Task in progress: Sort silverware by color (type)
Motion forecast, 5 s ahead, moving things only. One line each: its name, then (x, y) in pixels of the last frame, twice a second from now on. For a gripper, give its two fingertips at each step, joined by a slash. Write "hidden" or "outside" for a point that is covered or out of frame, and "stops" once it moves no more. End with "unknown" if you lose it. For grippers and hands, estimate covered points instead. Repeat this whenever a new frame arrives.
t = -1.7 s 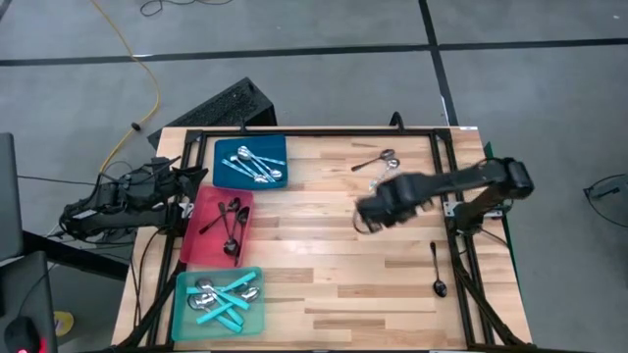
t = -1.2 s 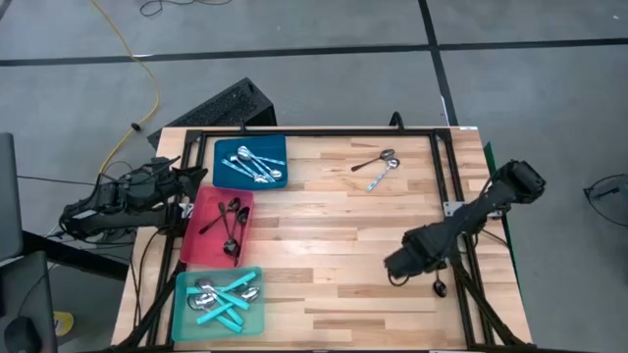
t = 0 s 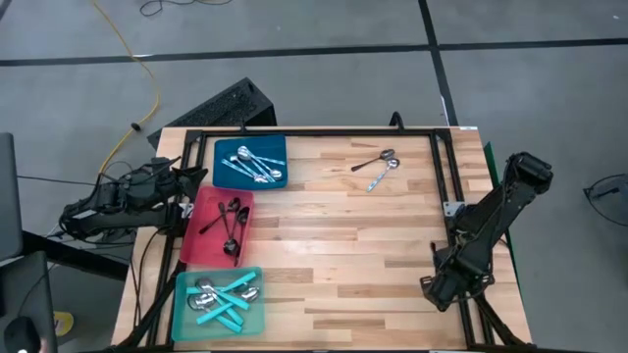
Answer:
black spoon: (437, 272) (437, 272) (436, 272) (435, 276) (433, 279) (397, 261) (361, 242) (328, 221) (308, 194) (300, 183) (287, 182)
robot's right gripper: (449, 293)/(465, 290) (439, 298)/(454, 295) (434, 296)/(448, 292) (436, 300)/(443, 298) (433, 302)/(434, 302) (402, 295)/(404, 295) (361, 270)/(363, 270) (323, 244)/(325, 244) (300, 216)/(300, 215) (294, 211)/(294, 211) (287, 209)/(287, 208)

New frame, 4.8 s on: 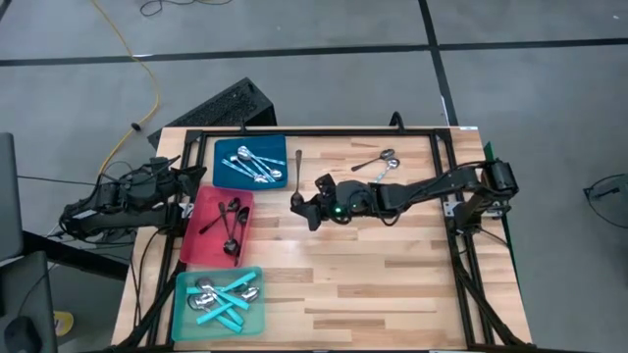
black spoon: (297, 180) (273, 184) (248, 187) (230, 213) (216, 222) (217, 224) (215, 222) (216, 222) (217, 223) (219, 222) (220, 217)
robot's right gripper: (291, 209)/(291, 208) (275, 213)/(276, 213) (246, 219)/(247, 218) (231, 239)/(231, 239) (213, 250)/(213, 249) (215, 252)/(216, 252) (214, 246)/(215, 246) (215, 253)/(215, 252) (218, 255)/(218, 254) (223, 248)/(224, 247) (225, 237)/(225, 236)

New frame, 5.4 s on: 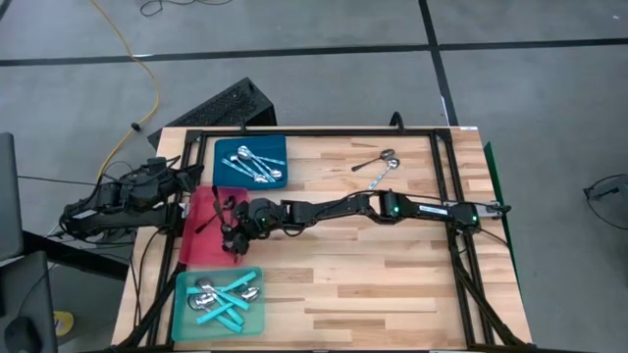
black spoon: (222, 213) (221, 211) (220, 210) (217, 222) (221, 210) (222, 215) (220, 232) (221, 234) (221, 231) (220, 233) (217, 239)
robot's right gripper: (226, 234)/(227, 233) (227, 234)/(228, 233) (226, 236)/(226, 235) (224, 246)/(224, 245) (228, 216)/(228, 214) (244, 215)/(243, 213) (238, 212)/(237, 212) (239, 216)/(239, 215) (239, 218)/(238, 216) (238, 219)/(235, 215) (236, 219)/(234, 209)

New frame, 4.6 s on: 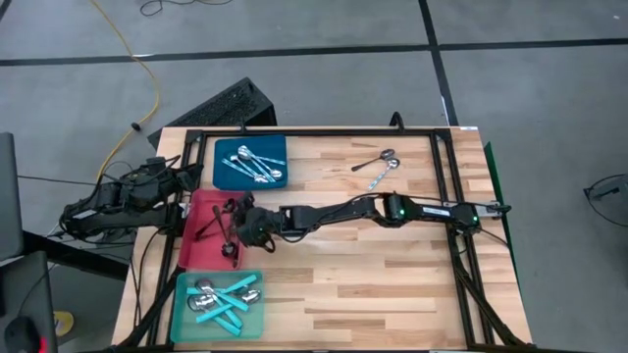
robot's right gripper: (238, 220)/(235, 214) (236, 219)/(234, 208) (232, 212)/(234, 200) (237, 177)/(244, 166) (298, 149)/(306, 140) (331, 135)/(338, 125) (369, 127)/(377, 116) (372, 136)/(381, 129) (378, 166)/(388, 163) (385, 165)/(394, 167) (375, 165)/(383, 170)

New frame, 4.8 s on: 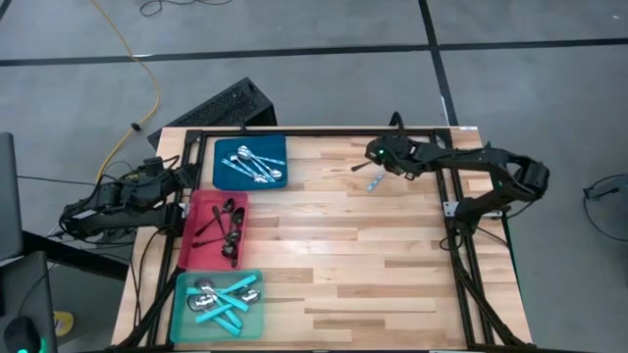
silver spoon with blue patterned handle: (384, 174) (384, 174) (384, 174) (384, 174) (384, 176) (379, 179) (359, 188) (338, 196) (329, 194) (323, 188) (324, 186)
robot's right gripper: (378, 158)/(387, 163) (375, 166)/(383, 171) (382, 168)/(390, 174) (384, 174)/(387, 176) (385, 177)/(387, 178) (380, 183)/(381, 183) (361, 195)/(362, 195) (337, 198)/(338, 199) (324, 188)/(325, 188) stops

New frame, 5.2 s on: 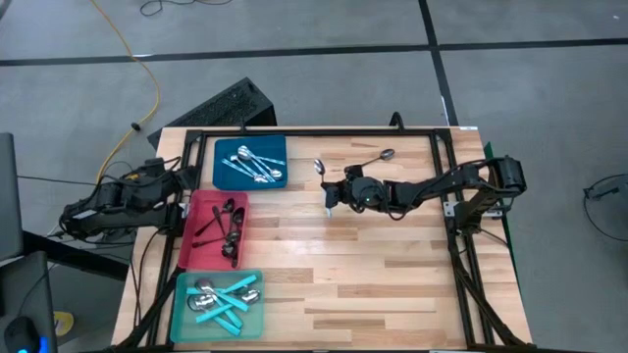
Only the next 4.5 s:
silver spoon with blue patterned handle: (324, 185) (323, 185) (326, 186) (323, 169) (315, 155) (297, 149) (280, 148) (265, 152) (250, 155) (248, 155)
robot's right gripper: (321, 184)/(322, 184) (320, 189)/(320, 188) (323, 185)/(324, 185) (322, 170)/(322, 169) (315, 150)/(316, 150) (304, 140)/(304, 140) (264, 148)/(264, 148) (245, 150)/(246, 149) (246, 153)/(246, 152) (249, 157)/(249, 157)

